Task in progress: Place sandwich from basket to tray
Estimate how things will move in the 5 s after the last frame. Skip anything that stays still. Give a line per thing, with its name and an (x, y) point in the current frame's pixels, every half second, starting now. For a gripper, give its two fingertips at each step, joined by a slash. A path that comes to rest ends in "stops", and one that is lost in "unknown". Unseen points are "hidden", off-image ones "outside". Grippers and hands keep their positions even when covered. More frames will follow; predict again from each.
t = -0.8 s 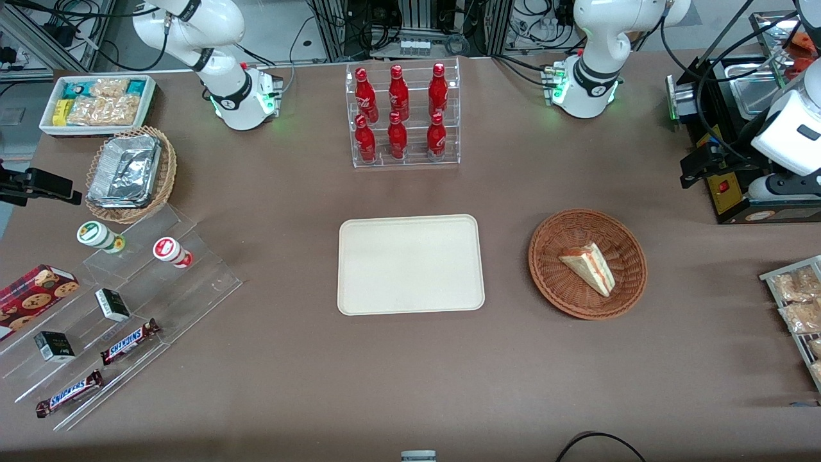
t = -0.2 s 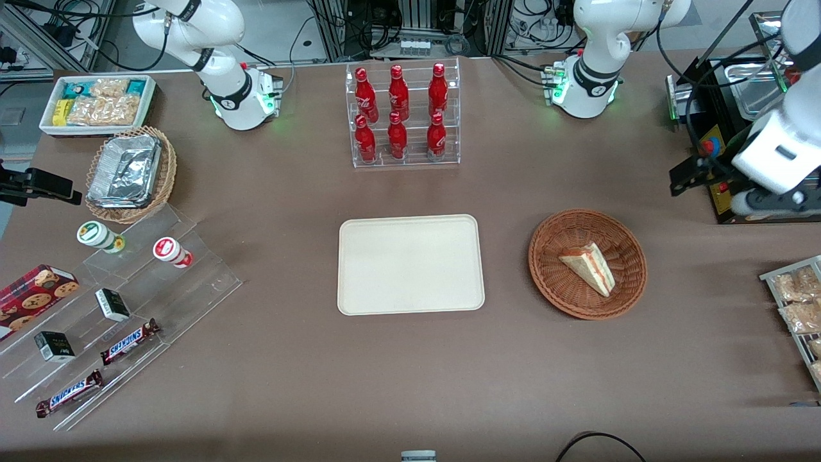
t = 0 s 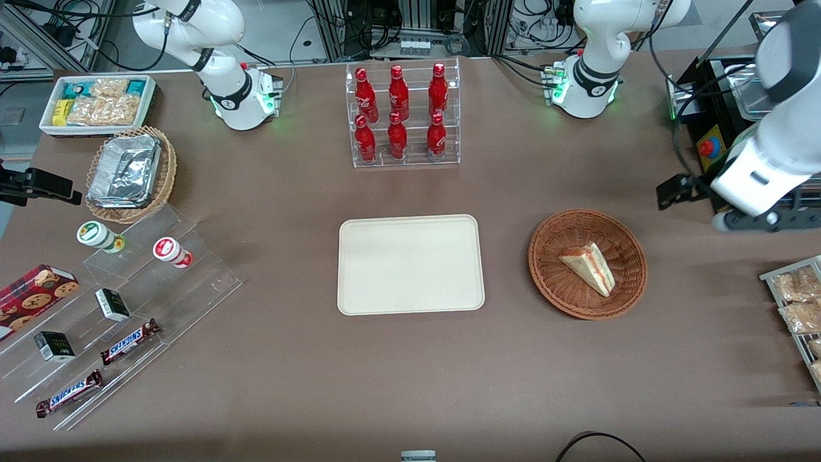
triangular sandwich: (589, 267) (589, 267) (589, 267) (589, 267) (589, 267) (600, 268) (583, 265) (518, 251) (468, 245) (447, 251) (425, 258)
gripper: (662, 205)/(712, 203) (615, 244)/(654, 232) (595, 252)/(625, 234) (578, 261)/(605, 242) (575, 263)/(601, 244) (579, 263)/(591, 254) (610, 248)/(616, 243) (521, 229)/(527, 227) (445, 216)/(452, 216) (416, 242)/(422, 242) (412, 245)/(418, 245)

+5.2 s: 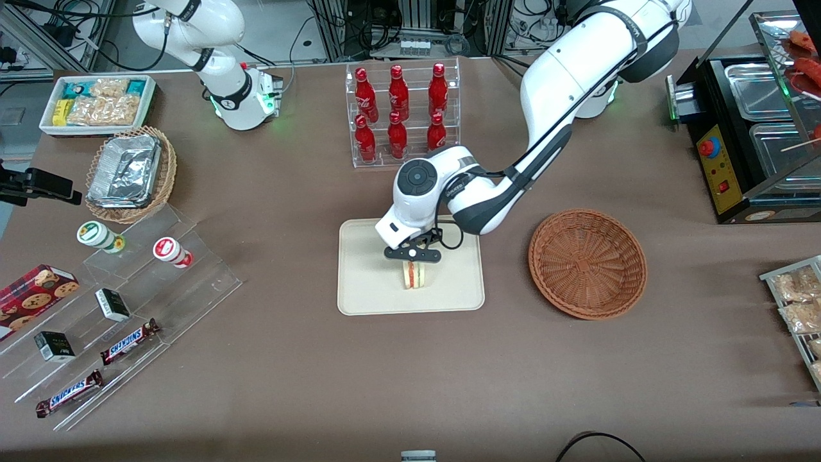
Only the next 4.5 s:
gripper: (411, 244)/(417, 244) (408, 242)/(414, 242) (401, 242)/(430, 244) (429, 250)/(469, 245) (503, 237)/(549, 225) (536, 226)/(584, 214) (589, 219)/(638, 208) (647, 202)/(701, 196) (677, 185)/(731, 181) (682, 184)/(735, 180)

